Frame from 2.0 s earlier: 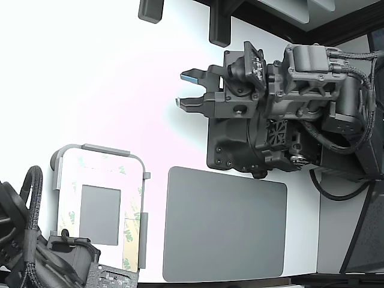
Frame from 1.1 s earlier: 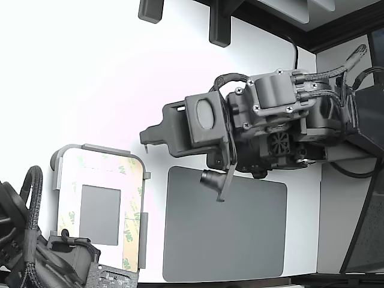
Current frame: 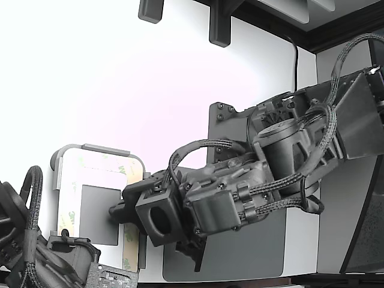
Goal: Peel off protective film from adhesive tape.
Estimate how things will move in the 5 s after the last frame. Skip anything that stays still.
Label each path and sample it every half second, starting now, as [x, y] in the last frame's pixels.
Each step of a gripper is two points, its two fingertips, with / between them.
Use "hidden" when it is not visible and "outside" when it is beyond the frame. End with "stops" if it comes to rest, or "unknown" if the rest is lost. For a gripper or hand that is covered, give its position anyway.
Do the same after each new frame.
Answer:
right gripper: [112, 211]/[109, 211] [111, 226]/[108, 227] [109, 241]/[107, 242] [109, 253]/[106, 255] [109, 255]/[107, 257] stops

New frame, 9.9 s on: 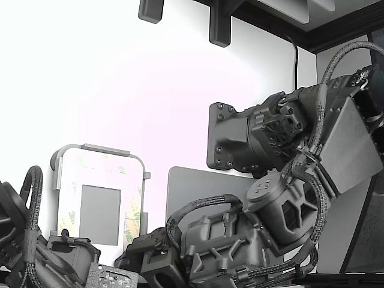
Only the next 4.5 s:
right gripper: [117, 260]/[115, 263] [119, 260]/[116, 262] [119, 258]/[117, 260] [118, 256]/[116, 259] [116, 255]/[114, 258] [115, 254]/[113, 256] [113, 251]/[111, 254] [115, 247]/[112, 250] [153, 217]/[150, 235] [193, 182]/[190, 166]

